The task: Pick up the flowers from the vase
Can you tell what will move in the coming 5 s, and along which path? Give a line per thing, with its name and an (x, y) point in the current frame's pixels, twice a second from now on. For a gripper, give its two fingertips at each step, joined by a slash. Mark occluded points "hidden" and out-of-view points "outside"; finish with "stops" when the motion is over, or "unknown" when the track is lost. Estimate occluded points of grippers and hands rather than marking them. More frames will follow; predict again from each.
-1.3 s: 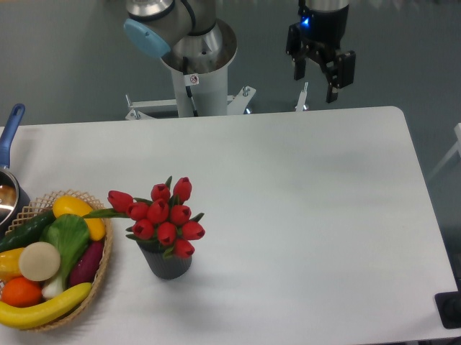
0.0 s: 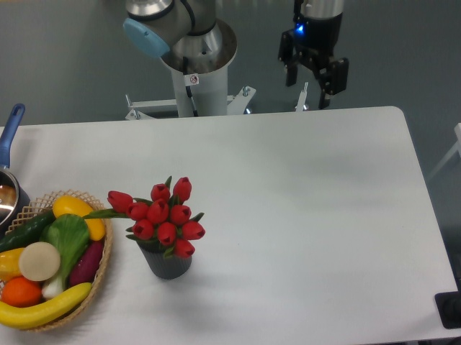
red tulip bouquet: (161, 219) (161, 219) (161, 219) (161, 219) (161, 219) (161, 219) (161, 219) (161, 219) (155, 217) (150, 212) (152, 206)
gripper: (321, 106)/(291, 86) (290, 123)/(252, 104) (242, 153)/(207, 130) (209, 195)/(180, 166) (196, 210)/(169, 179) (190, 223)/(162, 189) (182, 233)/(155, 198) (175, 239)/(149, 204) (165, 237)/(149, 213) (161, 232)/(148, 214) (158, 226)/(144, 209)

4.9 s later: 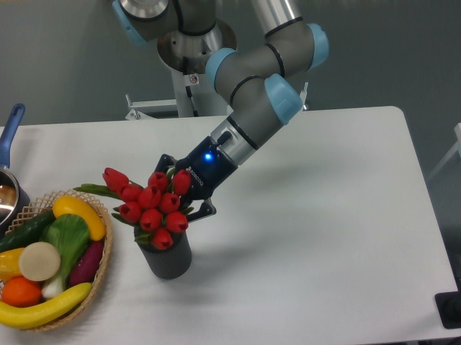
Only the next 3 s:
red tulip bouquet: (151, 207) (157, 202) (162, 196) (180, 185) (200, 172) (235, 158) (276, 149)
gripper: (160, 228)/(146, 210) (161, 222)/(146, 204) (167, 219)/(150, 200) (184, 208)/(164, 190) (195, 198)/(173, 180) (225, 184)/(202, 166) (279, 180)/(254, 164)

